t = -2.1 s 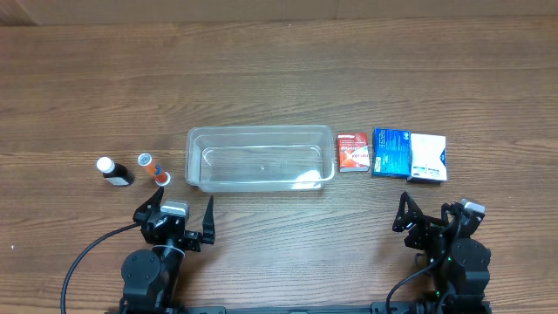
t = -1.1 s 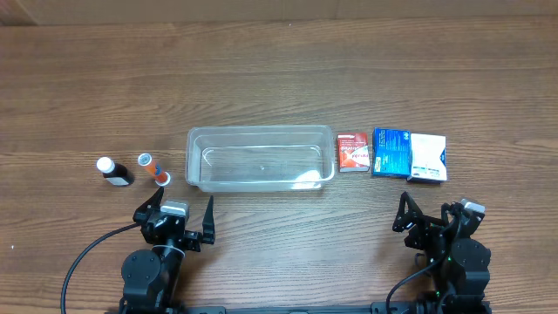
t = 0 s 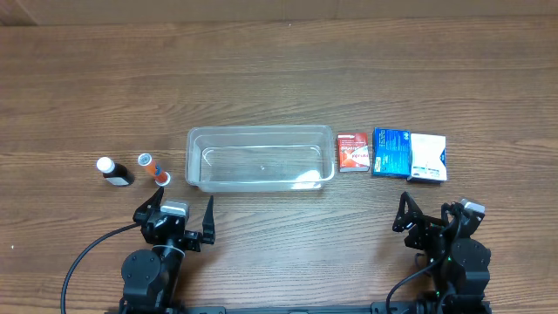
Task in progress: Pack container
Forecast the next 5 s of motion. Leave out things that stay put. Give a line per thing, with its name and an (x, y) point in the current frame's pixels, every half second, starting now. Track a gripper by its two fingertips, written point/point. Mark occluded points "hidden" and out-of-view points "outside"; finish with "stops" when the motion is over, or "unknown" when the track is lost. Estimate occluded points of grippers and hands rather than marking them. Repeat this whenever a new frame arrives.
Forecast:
white medicine box: (428, 158) (428, 158) (428, 158) (428, 158) (428, 158) (426, 158) (435, 157) (302, 140) (304, 150) (306, 161) (306, 161)
robot's right gripper: (404, 195)/(442, 206) (404, 195)/(442, 206) (401, 192)/(439, 202) (409, 162)/(453, 171) (411, 146)/(453, 160) (409, 155)/(443, 162) (423, 150)/(449, 159) (293, 142)/(319, 139) (296, 156)/(324, 156) (302, 137)/(344, 135) (381, 134)/(423, 143)

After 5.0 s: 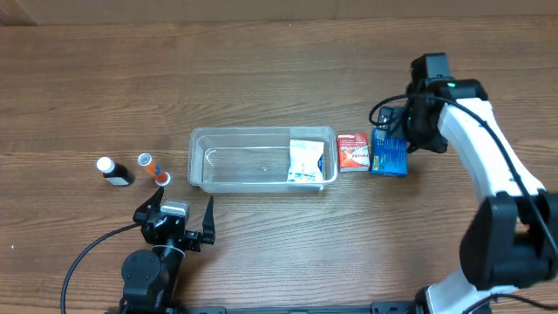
blue medicine box: (389, 152) (392, 154) (355, 153) (283, 150) (271, 159) stops
red medicine box: (353, 152) (353, 152) (353, 152) hidden (353, 152) (353, 152) (353, 152) (355, 153) (359, 155) (363, 157) (368, 160)
robot's right gripper: (381, 134)/(423, 143) (374, 149)/(406, 156) (376, 124)/(409, 129) (262, 153)/(290, 153) (257, 158)/(289, 158) (302, 118)/(346, 121) (351, 142)/(388, 148) (347, 159)/(384, 161) (347, 155)/(385, 152) (350, 150)/(389, 152) (355, 155)/(386, 163)

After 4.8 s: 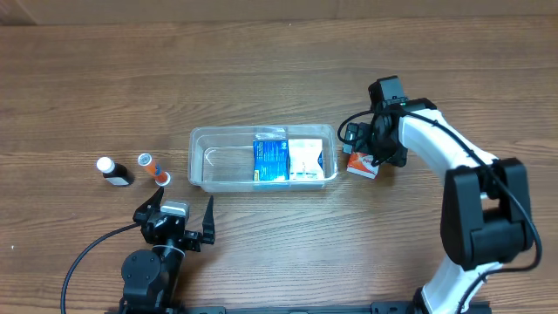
red medicine box: (365, 159) (373, 162) (379, 164) (383, 166) (276, 131) (239, 156) (236, 158) (234, 160) stops
robot's right gripper: (348, 149)/(385, 159) (355, 126)/(389, 130) (361, 155)/(400, 160) (366, 169)/(394, 172) (264, 147)/(294, 140) (230, 165)/(257, 160) (222, 167)/(253, 162) (235, 156)/(265, 151) (443, 83)/(479, 112) (465, 87)/(496, 121) (465, 87)/(496, 121)

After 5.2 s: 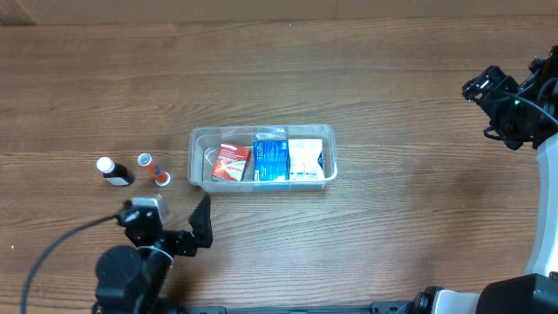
red medicine box: (231, 162) (231, 162) (231, 162) (235, 163) (240, 163) (242, 163) stops
robot's left gripper: (160, 197)/(206, 199) (162, 124)/(210, 115) (211, 133)/(223, 131) (210, 153)/(210, 153) (217, 157)/(217, 157) (214, 161)/(239, 157) (94, 176)/(143, 150) (90, 192)/(126, 164) (101, 182)/(126, 164) (100, 171)/(117, 159) (97, 173)/(118, 158)

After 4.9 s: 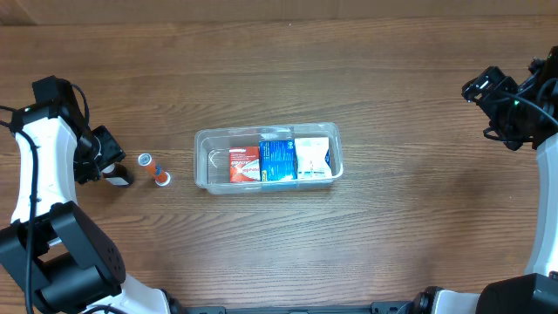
dark bottle with white cap: (115, 172) (110, 142) (105, 111) (142, 89) (217, 158) (216, 150) (216, 148) (216, 148) (216, 148) (216, 148) hidden
orange tube: (154, 170) (154, 170) (154, 170) (154, 170) hidden hidden (154, 170) (154, 170) (159, 156) (167, 133) (185, 143)
robot's left gripper: (97, 173)/(118, 159) (98, 172)/(118, 158) (107, 170)/(114, 165) (121, 101)/(133, 96) (211, 154)/(220, 151) (210, 144)/(218, 141) (146, 152)/(189, 133) (125, 173)/(154, 156) (144, 168)/(160, 159) (134, 140)/(145, 135) (197, 163)/(207, 161)

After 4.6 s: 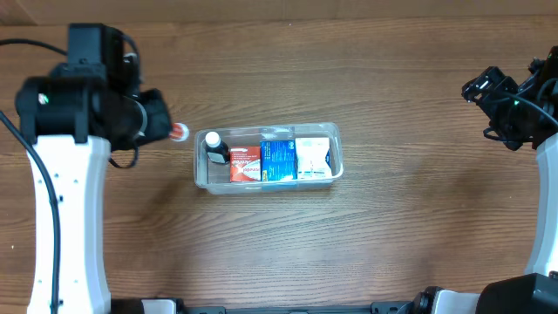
orange tube: (168, 128) (189, 146) (210, 164) (210, 159) stops
robot's left gripper: (149, 133)/(160, 129) (200, 167)/(210, 165) (200, 166)/(224, 160) (113, 165)/(161, 142) (102, 167)/(153, 150) (89, 141)/(144, 124) (155, 203)/(199, 200) (166, 211)/(208, 210) stops
robot's right gripper: (464, 88)/(495, 122) (464, 88)/(495, 121) (464, 88)/(495, 122) (464, 88)/(495, 122) (464, 88)/(495, 122) (464, 88)/(495, 121) (464, 88)/(495, 122) (464, 88)/(495, 122) (464, 88)/(495, 122) (457, 88)/(496, 112) (419, 143)/(473, 135)

